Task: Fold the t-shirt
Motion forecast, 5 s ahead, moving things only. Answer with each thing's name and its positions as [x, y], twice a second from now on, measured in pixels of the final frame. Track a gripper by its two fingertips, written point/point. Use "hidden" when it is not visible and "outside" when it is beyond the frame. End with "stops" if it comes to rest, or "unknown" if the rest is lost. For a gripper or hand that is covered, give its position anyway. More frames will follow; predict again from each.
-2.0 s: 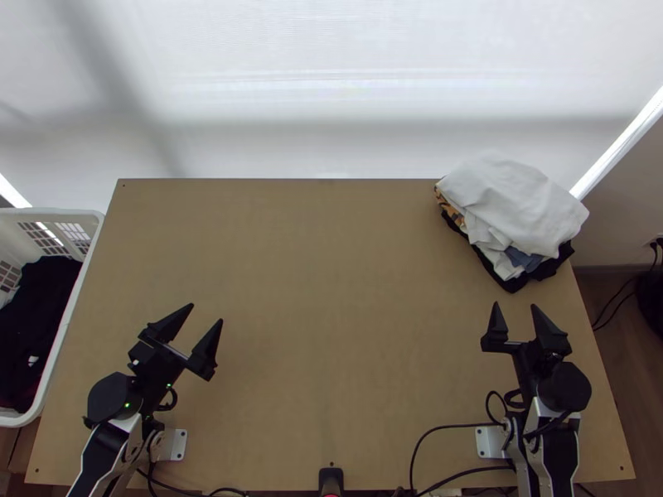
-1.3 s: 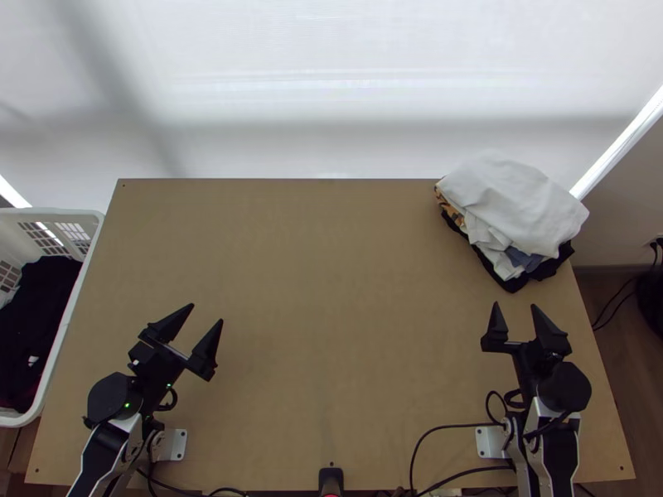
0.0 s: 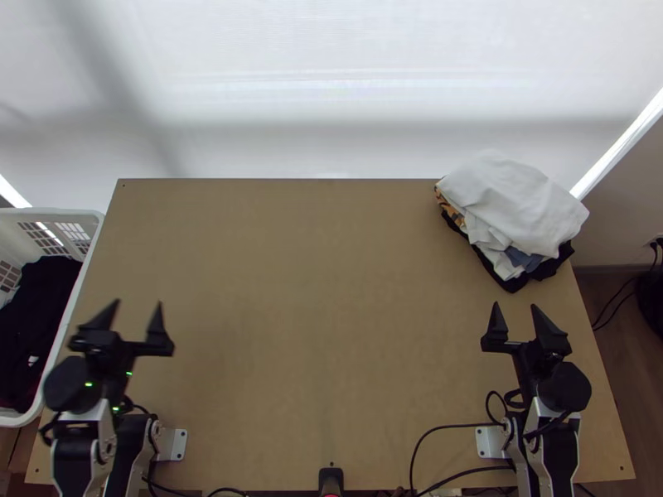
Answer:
black printed t-shirt: [26, 326] [26, 326] [26, 326] [26, 326] [25, 326] [27, 294] [29, 254] [81, 209] [202, 254] [235, 267] [267, 281]
robot's left gripper: [140, 298]/[140, 298] [23, 269]/[23, 269] [26, 287]/[26, 287] [25, 305]/[25, 305] [43, 332]/[43, 332] [32, 320]/[32, 320] outside [88, 150]/[88, 150] [274, 222]/[274, 222] [346, 253]/[346, 253] [293, 220]/[293, 220]

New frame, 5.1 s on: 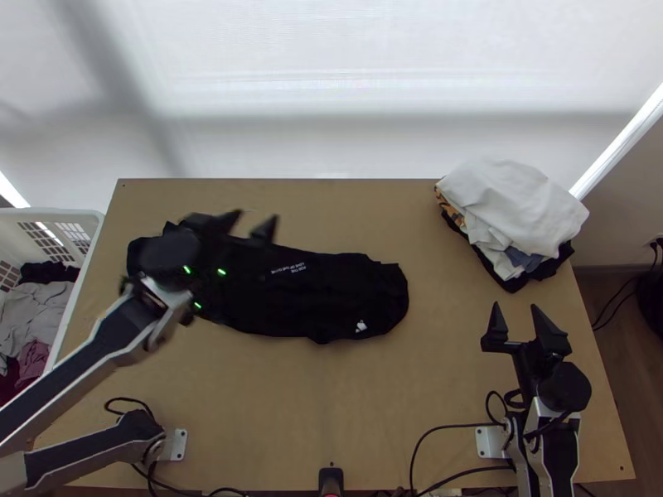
robot's left gripper: [262, 211]/[262, 211] [170, 214]/[170, 214] [134, 237]/[134, 237] [132, 255]/[132, 255] [138, 259]/[138, 259] [138, 256]/[138, 256] [135, 249]/[135, 249] [132, 248]/[132, 248] [128, 246]/[128, 246] [126, 243]/[126, 243] [123, 241]/[123, 241]
robot's right gripper: [515, 302]/[515, 302] [515, 302]/[515, 302] [515, 302]/[515, 302] [513, 302]/[513, 302] [515, 300]/[515, 300] [510, 278]/[510, 278] [413, 261]/[413, 261] [313, 301]/[313, 301] [269, 311]/[269, 311] [257, 319]/[257, 319] [253, 326]/[253, 326]

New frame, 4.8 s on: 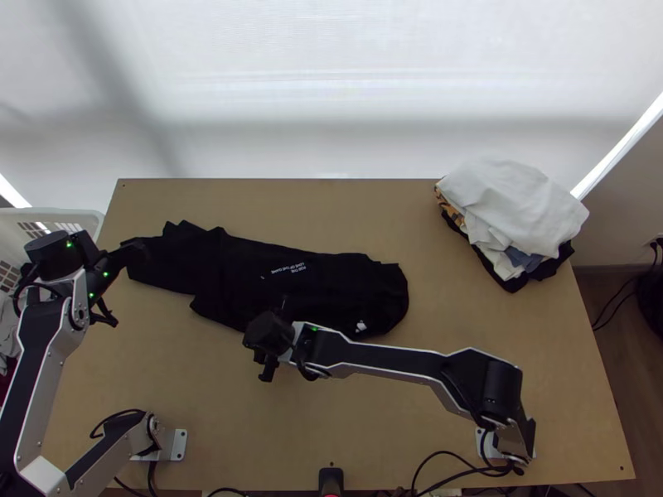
black printed t-shirt: [273, 284] [273, 284] [274, 283] [276, 278] [279, 275] [284, 275] [287, 275] stops
robot's left gripper: [124, 243]/[124, 243] [124, 242]/[124, 242] [125, 242]/[125, 242] [128, 243]/[128, 243] [139, 241]/[139, 241] [154, 229]/[154, 229] [142, 231]/[142, 231] [145, 226]/[145, 226] [156, 222]/[156, 222] [160, 224]/[160, 224] [165, 224]/[165, 224]
robot's right gripper: [255, 325]/[255, 325] [252, 328]/[252, 328] [255, 323]/[255, 323] [288, 270]/[288, 270] [333, 250]/[333, 250] [358, 243]/[358, 243] [371, 244]/[371, 244] stops

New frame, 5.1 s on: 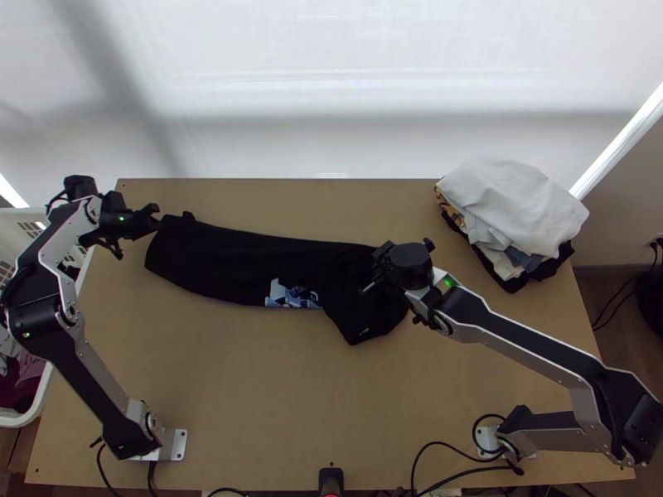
black printed t-shirt: [291, 274] [290, 223] [290, 163] [319, 183] [336, 247] [337, 270] [325, 239] [313, 209] [307, 148] [326, 138] [352, 254]
robot's left gripper: [162, 222]/[162, 222] [99, 142]/[99, 142] [20, 120]/[51, 92] outside outside outside outside outside [20, 29]/[56, 1] [38, 41]/[72, 10] outside
robot's right gripper: [377, 244]/[377, 244] [411, 185]/[411, 185] [490, 60]/[490, 60] outside outside outside outside outside outside [479, 4]/outside outside

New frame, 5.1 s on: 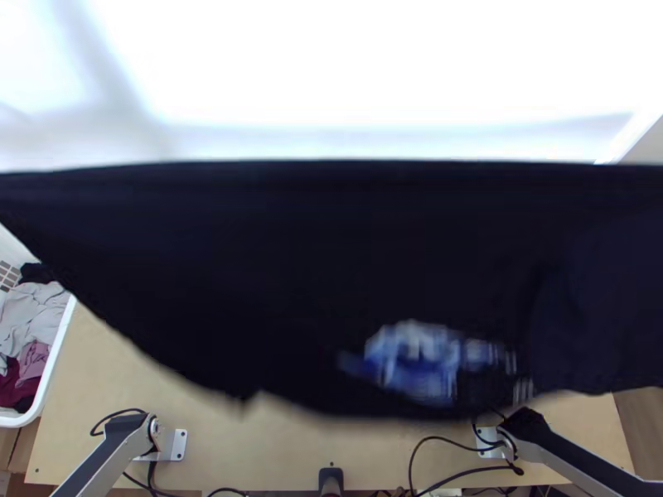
black printed t-shirt: [357, 277] [331, 341] [317, 312] [318, 304] [309, 276] [310, 285] stops
robot's left gripper: outside [90, 217]/[117, 198] [134, 216]/[159, 195] [155, 213]/[179, 192] [170, 178]/[174, 175] [177, 173]/[177, 173] [154, 153]/[154, 153] [151, 191]/[151, 191] [148, 205]/[148, 205] [144, 209]/[144, 209] [161, 248]/[161, 248]
robot's right gripper: outside [524, 219]/[568, 213] [461, 203]/[461, 203] [433, 185]/[443, 186] [403, 161]/[436, 168] [420, 150]/[420, 150] [450, 213]/[450, 213] [456, 313]/[456, 313] [452, 344]/[452, 344] [441, 341]/[441, 341] [434, 336]/[434, 336]

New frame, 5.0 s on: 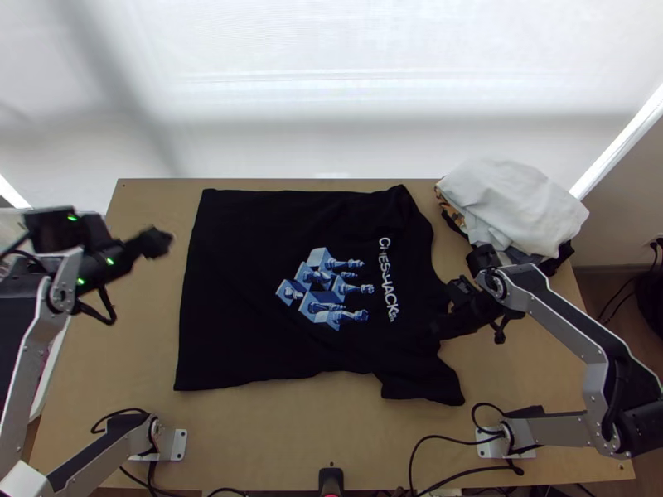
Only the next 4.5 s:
black printed t-shirt: [310, 287] [310, 287] [310, 287] [310, 287] [313, 283] [317, 280] [322, 254] [325, 195] [325, 174] [342, 259]
robot's left gripper: [161, 248]/[161, 248] [170, 339]/[170, 339] [170, 382]/[170, 382] [175, 385]/[175, 385] [177, 386]/[177, 386] [180, 373]/[180, 373] [165, 248]/[171, 246] [103, 175]/[138, 151] outside outside
robot's right gripper: [434, 336]/[434, 336] [434, 342]/[434, 342] [434, 341]/[434, 341] [435, 340]/[435, 340] [435, 338]/[435, 338] [439, 324]/[439, 324] [434, 251]/[468, 253] [497, 135]/[509, 137] [585, 64]/[625, 72] outside

